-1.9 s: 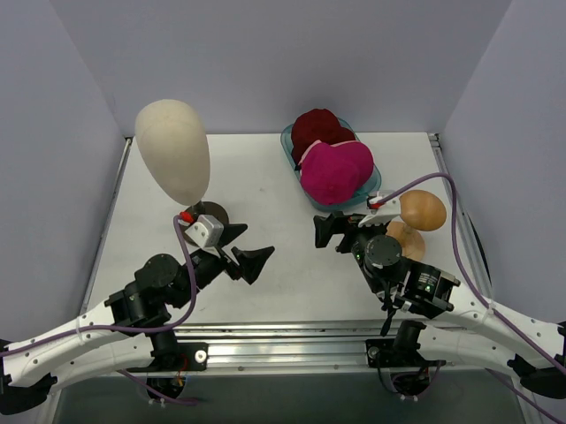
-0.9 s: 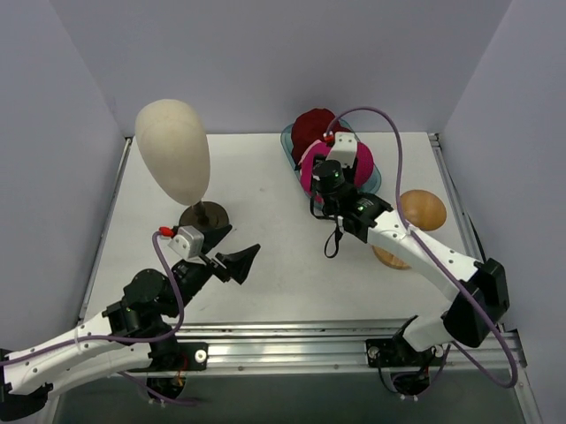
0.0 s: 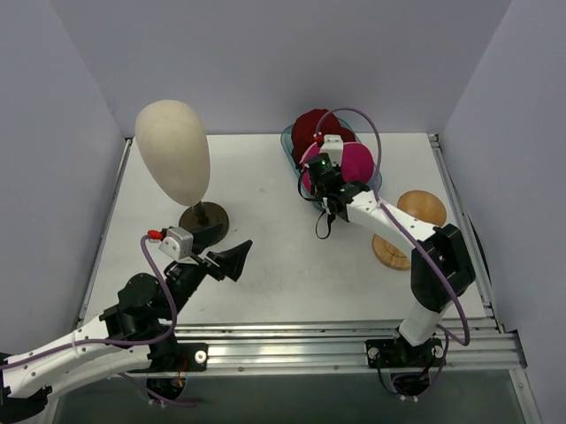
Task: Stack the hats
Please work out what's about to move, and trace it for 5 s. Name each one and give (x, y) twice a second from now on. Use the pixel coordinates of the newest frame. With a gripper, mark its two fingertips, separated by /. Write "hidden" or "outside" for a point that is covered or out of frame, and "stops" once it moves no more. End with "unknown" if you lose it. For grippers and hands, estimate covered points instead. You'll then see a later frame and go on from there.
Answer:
magenta cap: (337, 170) (337, 168) (338, 167) (336, 168) (333, 166) (338, 163) (344, 165) (344, 158) (325, 152) (311, 145) (271, 132)
robot's left gripper: (223, 223)/(251, 239) (223, 223)/(251, 238) (225, 223)/(253, 238) (247, 217)/(276, 230) (258, 208)/(286, 217) (264, 192)/(292, 197) (263, 187)/(290, 190) (274, 186)/(299, 190) (267, 182)/(294, 186) (252, 176)/(280, 179) (221, 169)/(250, 170)
robot's right gripper: (322, 181)/(325, 181) (327, 173)/(330, 173) (336, 160)/(340, 160) (339, 159)/(342, 159) (322, 147)/(325, 147) (344, 139)/(347, 140) (347, 132)/(349, 133) (351, 119)/(353, 119) (317, 125)/(319, 125) (313, 104)/(315, 104) (290, 91)/(292, 91)

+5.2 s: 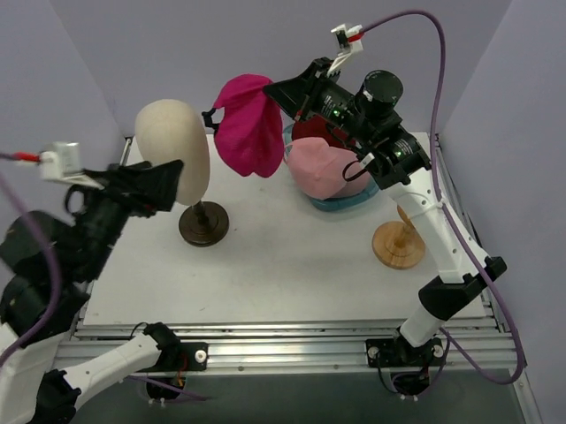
magenta cap: (247, 126) (206, 150) (184, 150) (180, 142) (180, 141) (181, 140) (185, 140) (185, 138) (175, 138) (172, 144) (172, 145)
robot's left gripper: (154, 160)/(184, 159) (128, 177)/(163, 172) (155, 175)/(190, 173) (140, 187)/(176, 184) (156, 179)/(193, 176) (147, 177)/(183, 170) (169, 167)/(194, 165) (167, 146)/(167, 146) (141, 138)/(141, 138) (133, 144)/(133, 144) (133, 137)/(133, 137)
robot's right gripper: (265, 87)/(267, 86) (194, 105)/(197, 104) (180, 107)/(183, 106) (176, 97)/(180, 96) (176, 96)/(180, 95) (182, 94)/(186, 93) (185, 92)/(188, 91) (197, 88)/(200, 88) (189, 95)/(192, 94) (178, 106)/(180, 104) (179, 96)/(193, 88)

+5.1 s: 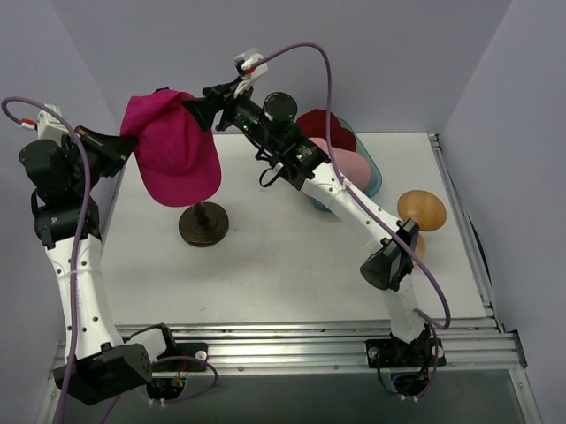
magenta cap: (172, 146) (172, 146) (170, 147) (169, 148) (167, 147) (162, 139) (159, 124) (163, 116) stops
robot's left gripper: (134, 138)/(134, 138) (133, 139)/(133, 139) (133, 142)/(133, 142) (133, 144)/(133, 144) (133, 144)/(133, 144) (128, 142)/(130, 140) (117, 131)/(125, 123) (118, 137)/(128, 125) (113, 150)/(129, 134) (131, 169)/(147, 154) (144, 174)/(157, 160)
robot's right gripper: (184, 100)/(202, 89) (218, 130)/(239, 119) (214, 164)/(227, 154) (210, 174)/(221, 165) (204, 182)/(212, 176) (197, 172)/(198, 170) (204, 142)/(205, 142) (208, 135)/(208, 136) (212, 140)/(211, 141) (210, 139)/(210, 141) (202, 140)/(202, 141)

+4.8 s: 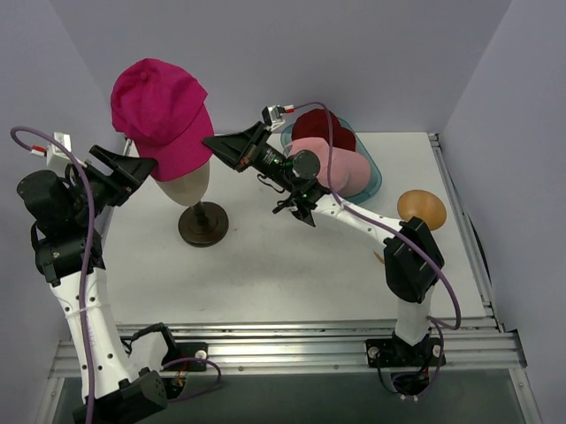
magenta cap: (163, 117) (164, 118) (164, 114) (164, 106) (162, 102) (159, 106) (161, 109) (161, 121) (165, 134) (169, 141) (174, 143)
robot's left gripper: (140, 173)/(154, 159) (147, 168)/(157, 155) (146, 161)/(152, 150) (140, 151)/(146, 145) (136, 142)/(141, 139) (143, 144)/(145, 141) (146, 145)/(146, 145) (145, 158)/(145, 158) (152, 174)/(152, 174) (154, 180)/(154, 180) (157, 185)/(157, 185)
robot's right gripper: (203, 139)/(202, 141) (202, 140)/(202, 141) (203, 138)/(202, 140) (208, 134)/(207, 136) (208, 134)/(207, 136) (207, 138)/(205, 140) (207, 140)/(207, 142) (205, 146)/(205, 148) (208, 161)/(208, 162) (208, 166)/(209, 167) (209, 169)/(210, 170)

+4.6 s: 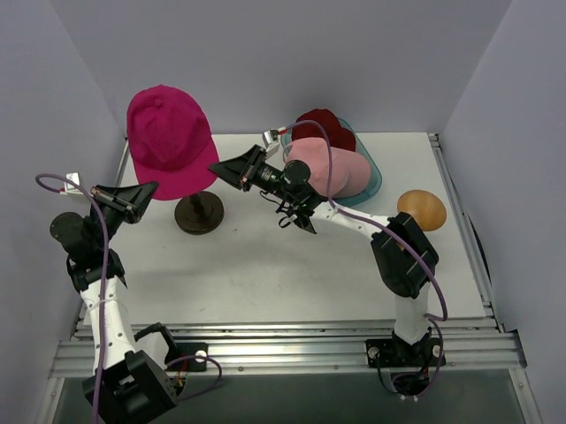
magenta cap: (171, 143) (175, 143) (179, 142) (184, 140) (188, 139) (188, 139) (189, 139) (186, 135) (181, 129) (183, 125) (192, 127)
beige mannequin head on stand: (174, 158) (176, 158) (178, 159) (180, 158) (182, 156) (182, 156) (183, 156) (182, 156) (182, 155) (184, 154) (187, 152)
robot's left gripper: (156, 183)/(156, 183) (157, 185)/(157, 185) (145, 194)/(150, 182) (92, 148)/(105, 133) (93, 123)/(106, 108) (110, 110)/(123, 99) (123, 113)/(135, 103) (129, 111)/(139, 102) (136, 98)/(136, 98) (134, 80)/(134, 80) (140, 83)/(140, 83)
robot's right gripper: (209, 167)/(209, 168) (210, 169)/(210, 170) (224, 160)/(224, 161) (229, 143)/(230, 144) (238, 139)/(238, 143) (248, 136)/(250, 147) (223, 161)/(233, 166) (227, 158)/(230, 160) (219, 147)/(219, 148) (226, 139)/(226, 140) (234, 141)/(233, 143)

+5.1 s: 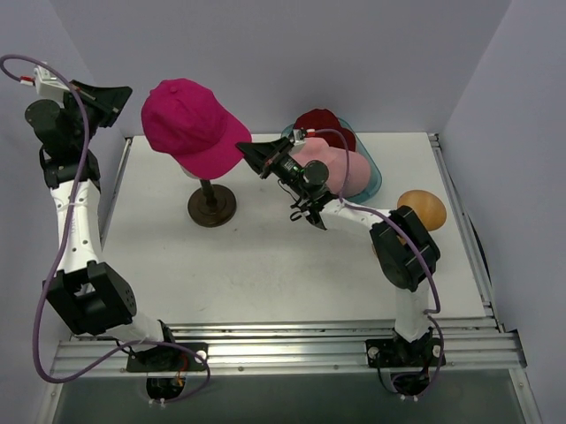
robot's left gripper: (128, 88)/(128, 88) (123, 100)/(127, 94) (149, 115)/(152, 109) (153, 114)/(156, 108) (120, 134)/(128, 117) (114, 143)/(136, 124) (163, 178)/(191, 174) (171, 194)/(198, 192) (170, 196)/(196, 195) (171, 196)/(197, 195) (174, 196)/(200, 195)
robot's right gripper: (238, 143)/(238, 145) (241, 139)/(241, 141) (244, 136)/(243, 138) (251, 133)/(248, 141) (264, 139)/(262, 153) (296, 131)/(312, 141) (321, 164)/(341, 167) (309, 176)/(329, 178) (318, 179)/(326, 180) (325, 172)/(328, 172) (340, 158)/(344, 158)

